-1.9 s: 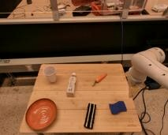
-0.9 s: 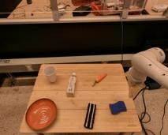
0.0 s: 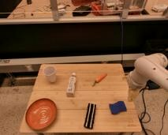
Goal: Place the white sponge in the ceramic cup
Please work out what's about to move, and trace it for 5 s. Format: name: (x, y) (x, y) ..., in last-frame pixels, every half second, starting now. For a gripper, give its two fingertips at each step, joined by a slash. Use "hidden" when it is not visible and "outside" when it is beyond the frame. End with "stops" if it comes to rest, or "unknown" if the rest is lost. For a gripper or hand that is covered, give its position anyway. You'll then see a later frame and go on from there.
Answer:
robot's right gripper: (129, 101)/(123, 82) (126, 105)/(120, 86) (123, 109)/(118, 90) (120, 112)/(115, 93) (117, 114)/(113, 95) (117, 115)/(112, 97) stops

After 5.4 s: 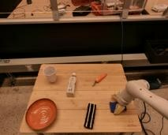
blue and white sponge: (118, 107) (116, 104) (115, 102) (114, 99) (109, 92) (103, 85) (99, 81) (94, 77) (88, 70) (83, 66) (77, 65)
robot's right gripper: (115, 114)/(111, 98) (114, 111)/(111, 101) (112, 104)/(111, 103) (110, 100)/(109, 99) (105, 94)/(104, 93) (99, 87)/(99, 86) (93, 83)/(92, 81) (89, 78)/(88, 77) (84, 73)/(83, 72) (79, 70)/(79, 69) (72, 68)/(72, 67)

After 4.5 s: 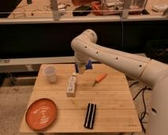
blue and white sponge: (83, 66) (77, 65) (71, 63) (64, 62) (60, 62) (57, 62) (56, 63) (54, 64) (53, 64) (53, 65) (52, 66)
robot's right gripper: (79, 70)/(79, 69) (72, 68)/(72, 67) (66, 67)/(66, 66) (61, 66)/(61, 64) (56, 65)/(56, 64) (54, 66)/(54, 64) (52, 67)/(52, 65) (51, 67)/(50, 66) (50, 68)/(49, 66) (49, 68)/(49, 67) (48, 69)/(48, 68)

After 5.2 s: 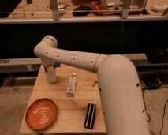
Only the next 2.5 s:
blue and white sponge: (52, 66) (51, 67) (51, 68) (50, 68) stops
robot's right gripper: (48, 69)/(48, 68) (48, 70)/(47, 69) (47, 71)/(47, 69) (47, 71)/(46, 70) stops

